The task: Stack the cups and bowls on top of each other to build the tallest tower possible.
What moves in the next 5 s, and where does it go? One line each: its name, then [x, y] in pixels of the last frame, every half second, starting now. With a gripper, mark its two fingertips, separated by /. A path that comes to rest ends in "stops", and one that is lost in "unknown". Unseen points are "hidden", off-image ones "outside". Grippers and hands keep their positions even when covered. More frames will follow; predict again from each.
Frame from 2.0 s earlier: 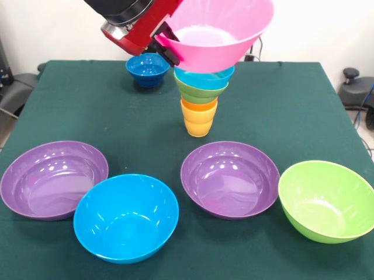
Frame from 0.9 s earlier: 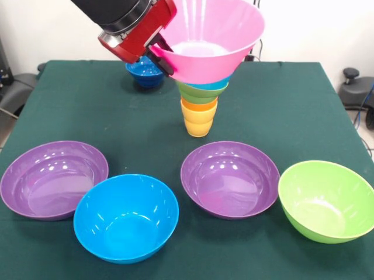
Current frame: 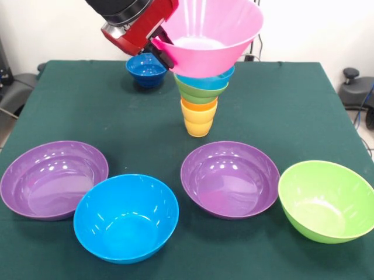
large pink bowl: [207, 33] [208, 35] [209, 37] [213, 36] [215, 33] [215, 33] [217, 36] [217, 36] [218, 38] [218, 42] [218, 45]
gripper: [177, 62]/[177, 62] [176, 67]/[176, 67] [180, 65]/[180, 65] [185, 63]/[185, 63] [188, 60]/[188, 60] [189, 58]/[189, 58] [190, 61]/[190, 61] [191, 61]/[191, 61] [191, 61]/[191, 61] [191, 65]/[191, 65] [191, 69]/[191, 69]

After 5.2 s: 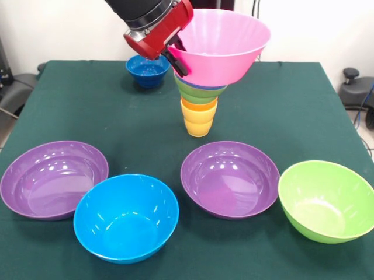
large pink bowl: [218, 46] [213, 48] [210, 48] [209, 49] [208, 44] [208, 40] [209, 37] [210, 38] [211, 38] stops
gripper: [191, 70]/[191, 70] [185, 73]/[185, 73] [178, 74]/[178, 74] [176, 74]/[176, 74] [178, 70]/[178, 70] [179, 62]/[179, 62] [183, 58]/[183, 58] [183, 59]/[183, 59] [184, 62]/[184, 62] stops

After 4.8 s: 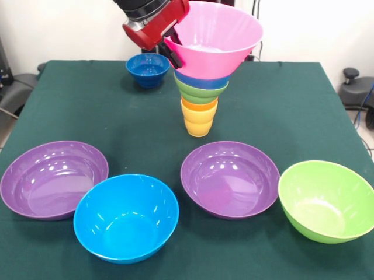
large pink bowl: [213, 38] [213, 38] [212, 36] [215, 35] [217, 35] [218, 34] [218, 35] [219, 35] [220, 35] [221, 35] [224, 35]
gripper: [185, 62]/[185, 62] [186, 60]/[186, 60] [188, 56]/[188, 56] [191, 55]/[191, 55] [192, 56]/[192, 56] [192, 56]/[192, 56] [192, 56]/[192, 56] [194, 56]/[194, 56] [195, 56]/[195, 56] [199, 55]/[199, 55] [206, 55]/[206, 55]

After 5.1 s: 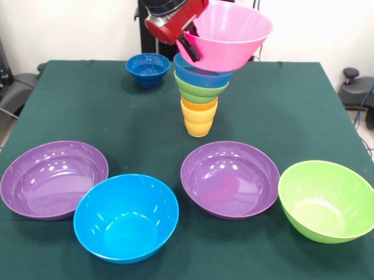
large pink bowl: [225, 35] [234, 37] [232, 42] [230, 44] [226, 44] [222, 44] [220, 43] [218, 39] [217, 38] [213, 37] [207, 37]
gripper: [204, 55]/[204, 55] [213, 57]/[213, 57] [211, 62]/[211, 62] [206, 64]/[206, 64] [204, 64]/[204, 64] [197, 65]/[197, 65] [196, 64]/[196, 64] [194, 58]/[194, 58] [193, 57]/[193, 57] [188, 56]/[188, 56] [179, 56]/[179, 56]

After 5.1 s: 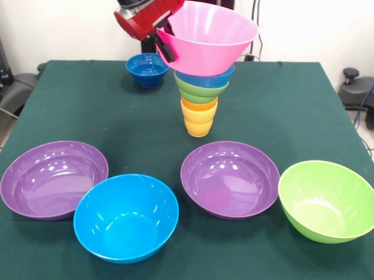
large pink bowl: [206, 37] [203, 35] [207, 29] [210, 28] [212, 32] [214, 33] [215, 33] stops
gripper: [178, 56]/[178, 56] [176, 54]/[176, 54] [181, 47]/[181, 47] [187, 47]/[187, 47] [188, 51]/[188, 51] [190, 52]/[190, 52] [188, 52]/[188, 52] [187, 52]/[187, 52] [188, 52]/[188, 52] [192, 52]/[192, 52] [192, 51]/[192, 51]

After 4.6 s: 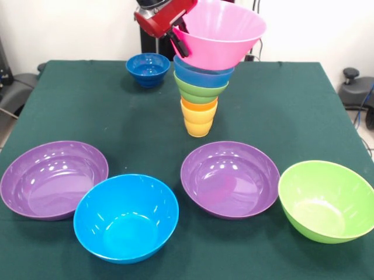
large pink bowl: [217, 33] [217, 33] [222, 33] [229, 32] [235, 32] [233, 37] [229, 38] [226, 39] [223, 39] [220, 39] [218, 39]
gripper: [192, 52]/[192, 52] [192, 51]/[192, 51] [200, 51]/[200, 51] [210, 50]/[210, 50] [213, 50]/[213, 50] [208, 55]/[208, 55] [203, 56]/[203, 56] [199, 57]/[199, 57] [197, 57]/[197, 57] [194, 57]/[194, 57] [192, 57]/[192, 57]

